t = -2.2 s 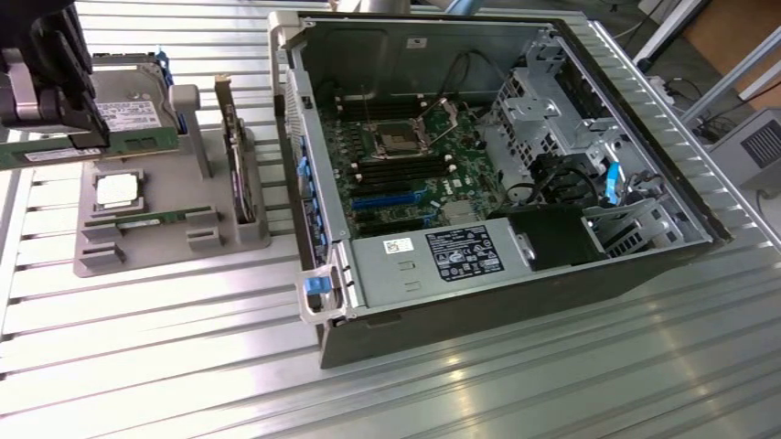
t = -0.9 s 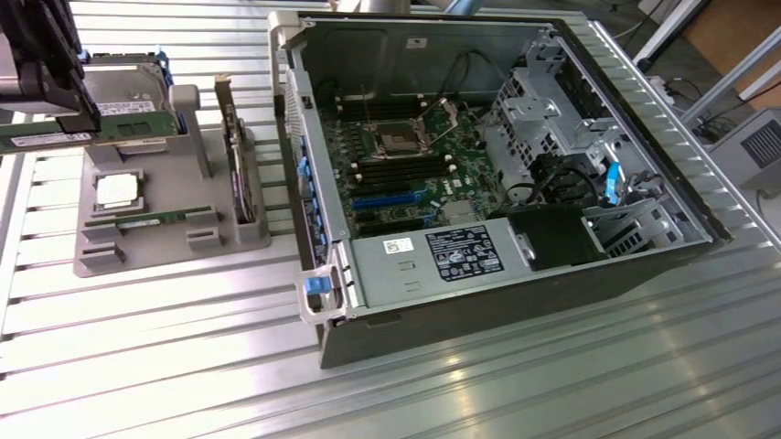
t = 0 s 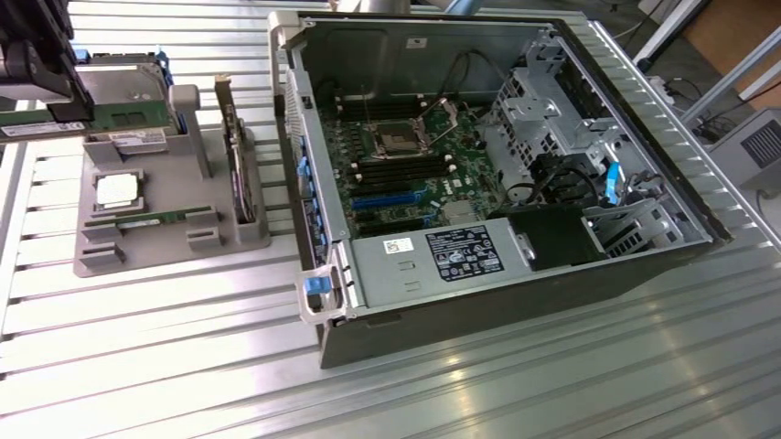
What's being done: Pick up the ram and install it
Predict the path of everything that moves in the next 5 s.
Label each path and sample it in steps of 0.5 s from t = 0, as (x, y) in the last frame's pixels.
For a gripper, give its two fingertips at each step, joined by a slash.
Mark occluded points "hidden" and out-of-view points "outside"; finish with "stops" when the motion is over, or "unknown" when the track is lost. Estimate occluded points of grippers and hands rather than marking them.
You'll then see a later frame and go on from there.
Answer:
green RAM stick: (70, 122) (66, 117) (63, 112) (60, 109) (57, 105) (54, 102) (50, 99) (47, 94) (44, 89) (40, 82) (35, 76)
black robot gripper: (74, 121)/(73, 115) (71, 116)/(70, 110) (68, 112)/(67, 106) (66, 109)/(65, 102) (64, 105)/(62, 99) (61, 101)/(60, 95) (59, 98)/(57, 91) (56, 94)/(55, 88) (53, 89)/(51, 82) (49, 82)/(48, 76) (44, 75)/(43, 69)

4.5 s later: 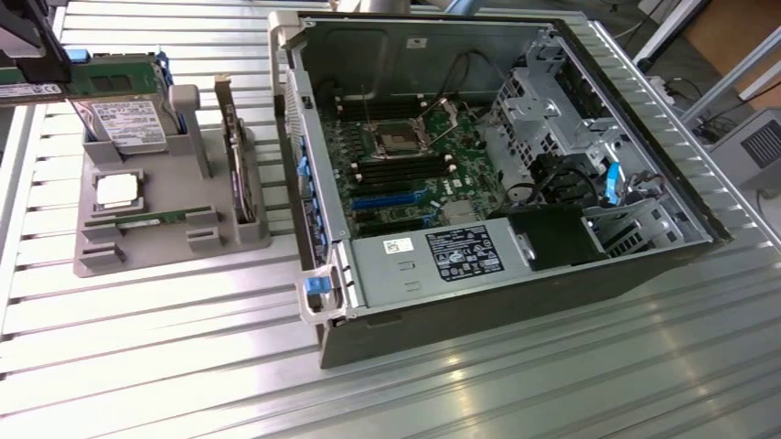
green RAM stick: (40, 82) (35, 76) (30, 69) (24, 63) (36, 63) (59, 64) (87, 66) (104, 68) (121, 70) (140, 72) (160, 76)
black robot gripper: (49, 82)/(48, 76) (44, 75)/(43, 69) (39, 68)/(39, 62) (34, 61)/(34, 55) (45, 60)/(45, 54) (69, 61)/(69, 55) (99, 63)/(99, 57) (118, 65)/(118, 59) (137, 67)/(136, 61) (157, 70)/(156, 64) (177, 74)/(176, 67)

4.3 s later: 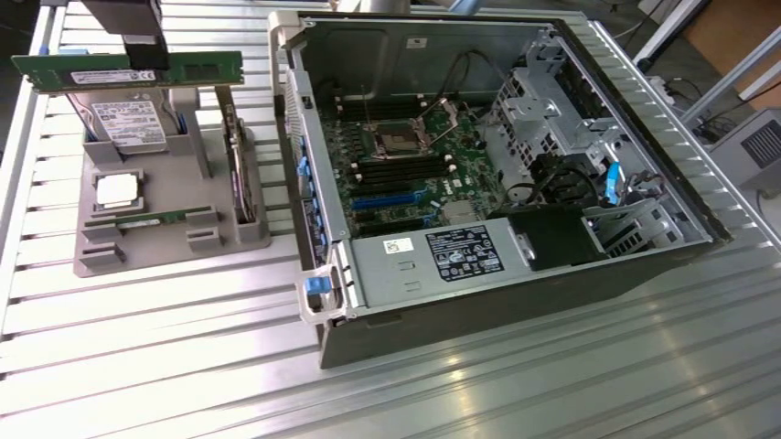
green RAM stick: (132, 71) (152, 74) (172, 78) (192, 82) (212, 86) (235, 87) (252, 88) (261, 89) (272, 90) (280, 90) (287, 90)
black robot gripper: (149, 68)/(148, 62) (169, 72)/(168, 66) (190, 76)/(188, 70) (210, 80)/(209, 74) (230, 83)/(229, 77) (251, 85)/(250, 79) (269, 86)/(267, 80) (278, 87)/(277, 80) (289, 87)/(288, 81) (297, 88)/(296, 82) (304, 89)/(303, 83)

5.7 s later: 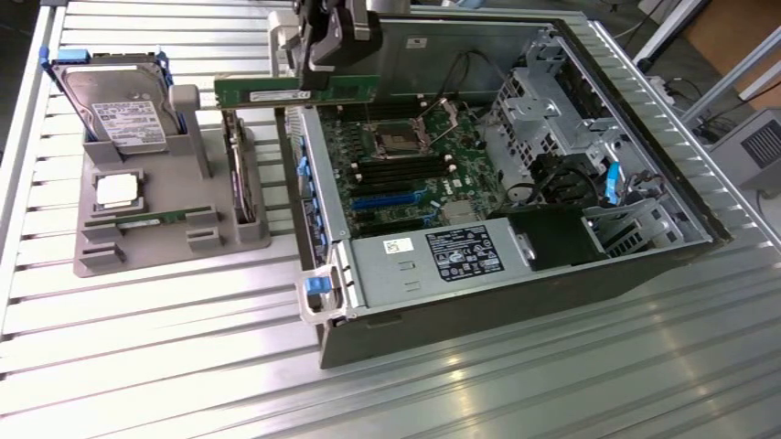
green RAM stick: (298, 91) (305, 92) (312, 93) (319, 94) (328, 94) (338, 95) (348, 96) (359, 97) (370, 98) (383, 98) (395, 99)
black robot gripper: (314, 89)/(312, 83) (320, 90)/(319, 84) (328, 90)/(326, 84) (335, 91)/(334, 85) (343, 92)/(342, 86) (354, 93)/(352, 87) (364, 94)/(362, 88) (374, 95)/(373, 89) (385, 96)/(383, 90) (398, 97)/(397, 91) (411, 98)/(409, 92)

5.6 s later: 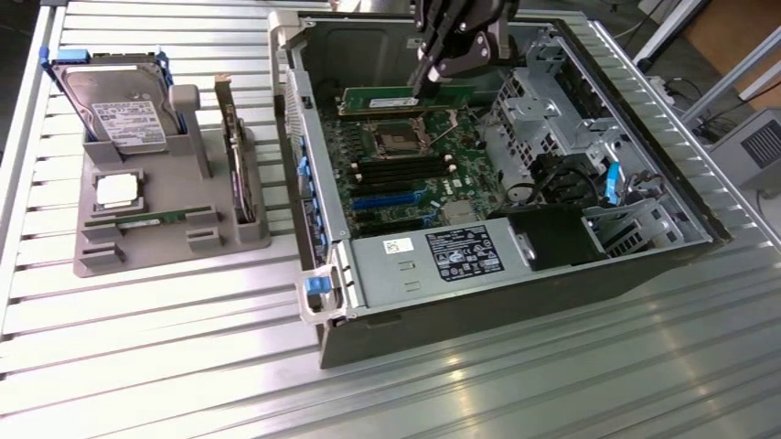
green RAM stick: (408, 100) (421, 100) (430, 100) (437, 100) (442, 94) (446, 88) (452, 83) (459, 81) (466, 79) (472, 78) (477, 78)
black robot gripper: (423, 98)/(422, 93) (437, 98)/(434, 94) (446, 99)/(443, 94) (453, 99)/(450, 94) (457, 93)/(455, 88) (461, 87)/(459, 82) (466, 81)/(464, 76) (474, 79)/(472, 74) (481, 77)/(479, 72) (488, 76)/(485, 71) (493, 76)/(491, 71)

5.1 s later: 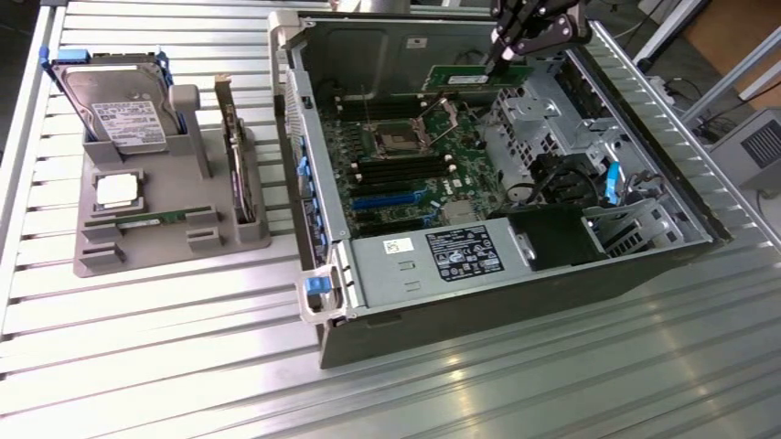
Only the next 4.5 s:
green RAM stick: (478, 78) (483, 77) (488, 77) (494, 77) (499, 77) (504, 77) (508, 77) stops
black robot gripper: (494, 76)/(492, 71) (499, 75)/(497, 70) (504, 74)/(502, 70) (510, 75)/(507, 70) (515, 75)/(512, 70) (520, 75)/(518, 71) (524, 76)/(522, 71) stops

